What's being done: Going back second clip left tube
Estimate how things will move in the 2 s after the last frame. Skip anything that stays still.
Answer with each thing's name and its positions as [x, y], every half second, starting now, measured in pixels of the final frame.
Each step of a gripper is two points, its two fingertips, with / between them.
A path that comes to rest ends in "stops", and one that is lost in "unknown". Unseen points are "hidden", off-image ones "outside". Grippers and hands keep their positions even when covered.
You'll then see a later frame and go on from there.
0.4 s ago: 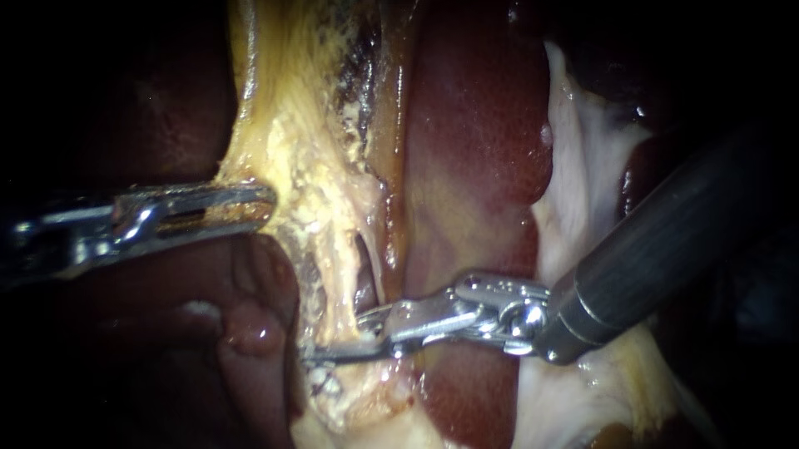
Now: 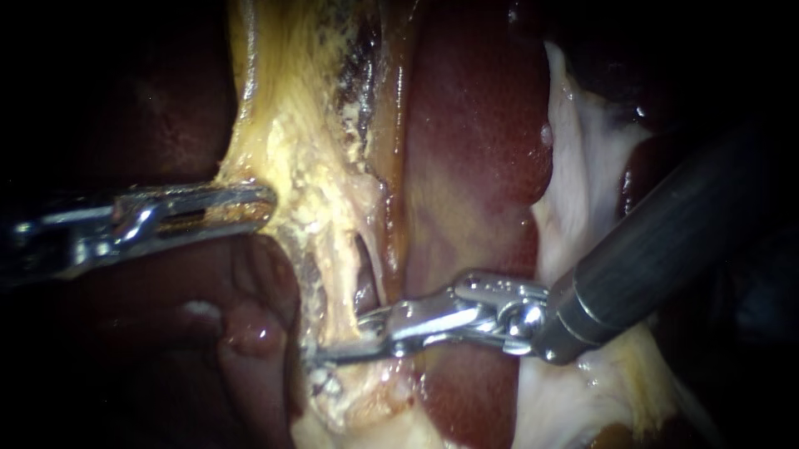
white surgical clip: [342, 348] [350, 329] [347, 328] [348, 327] [360, 327]
yellowish gallbladder with tubes: [323, 162] [321, 162] [320, 162] [322, 162] [346, 160]
left gripper: [273, 193]/[270, 221] [268, 193]/[265, 222] [267, 195]/[263, 223] [273, 193]/[270, 222] [317, 185]/[313, 211]
right gripper: [310, 347]/[307, 358] [356, 302]/[357, 367] [408, 259]/[416, 338] [471, 196]/[478, 286] [461, 207]/[471, 296]

